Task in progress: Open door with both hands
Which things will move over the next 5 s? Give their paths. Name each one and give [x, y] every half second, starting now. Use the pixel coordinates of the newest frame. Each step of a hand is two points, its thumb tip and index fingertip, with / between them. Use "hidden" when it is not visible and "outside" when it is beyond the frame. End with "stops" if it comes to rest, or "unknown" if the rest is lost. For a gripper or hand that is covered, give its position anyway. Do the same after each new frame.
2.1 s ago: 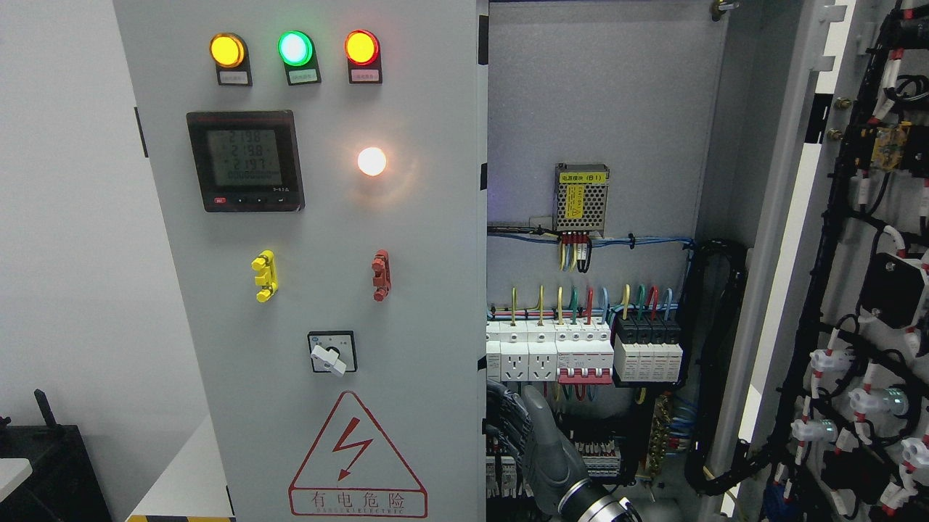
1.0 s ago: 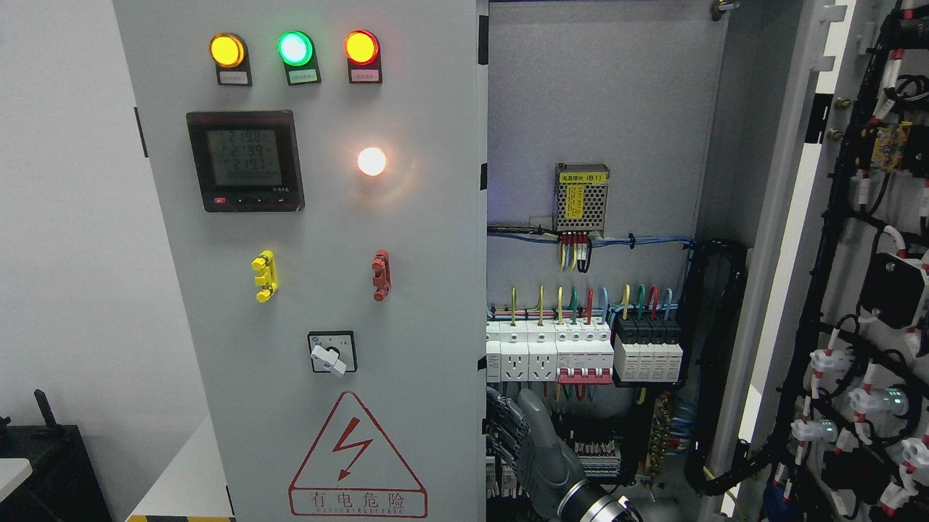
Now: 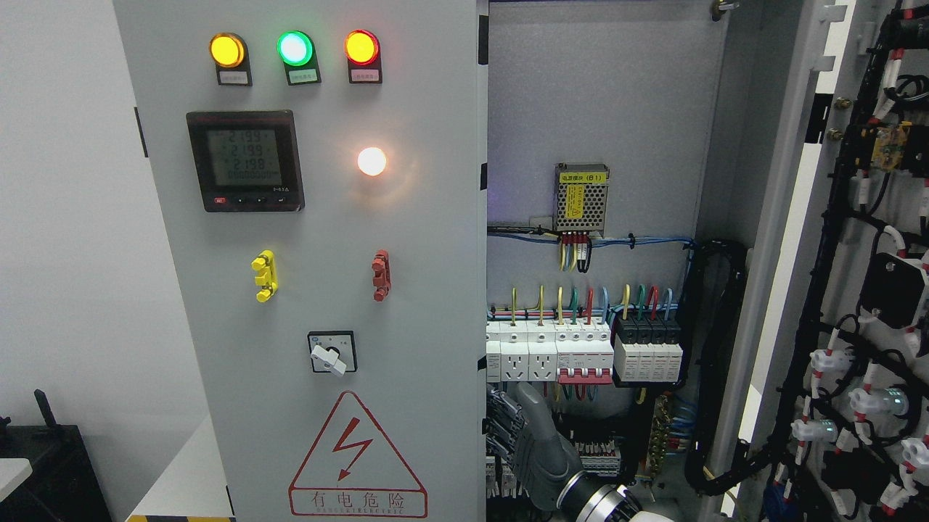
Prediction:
grey cabinet door with meter and indicator lights: [328, 249] [328, 249] [328, 249] [326, 249] [324, 249] [324, 249] [321, 249] [315, 249] [306, 249] [296, 249] [286, 249]
right robot hand: [523, 384]/[476, 389] [523, 384]/[475, 390] [523, 384]/[475, 392] [522, 384]/[474, 394] [520, 385]/[471, 398] [514, 389]/[467, 402] [503, 397]/[461, 415] [490, 408]/[454, 427] [473, 425]/[442, 446] [456, 445]/[427, 469] [436, 469]/[408, 493]

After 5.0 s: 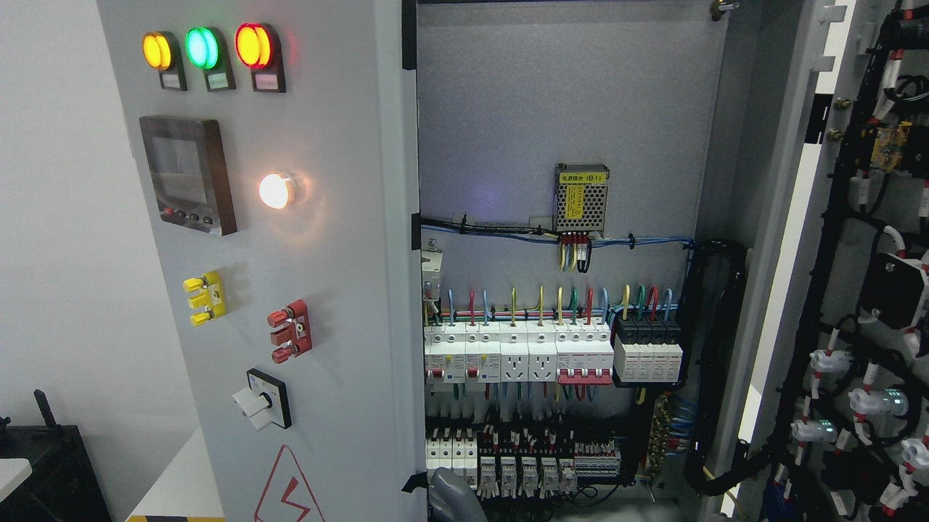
grey cabinet door with meter and indicator lights: [286, 249] [271, 249] [248, 251] [223, 251] [198, 252] [171, 254] [137, 255] [110, 257] [97, 264] [92, 270] [90, 274]
right robot hand: [436, 470]/[408, 493] [420, 489]/[386, 507] [409, 506]/[369, 520] [402, 516]/[363, 521] outside outside outside outside outside outside outside

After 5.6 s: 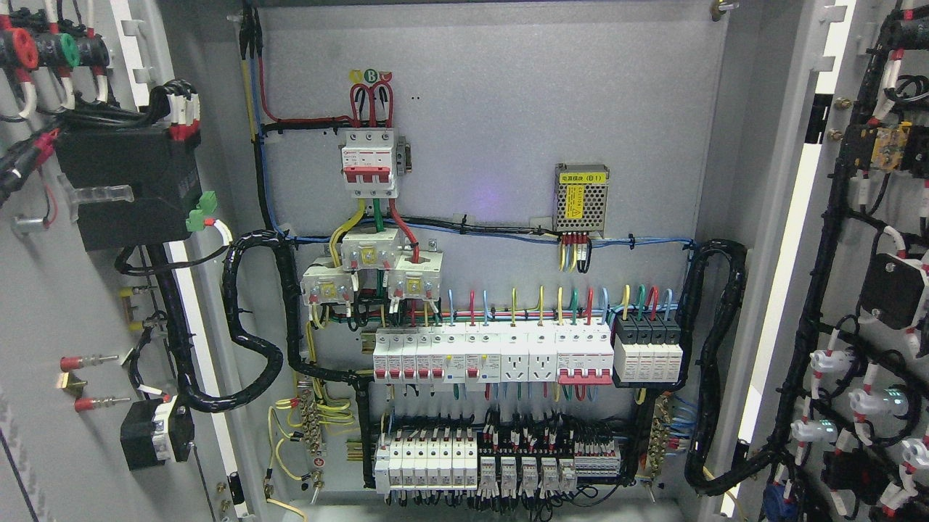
right robot hand: outside outside [378, 512]/[353, 521] [417, 518]/[392, 521] outside outside outside outside outside outside outside

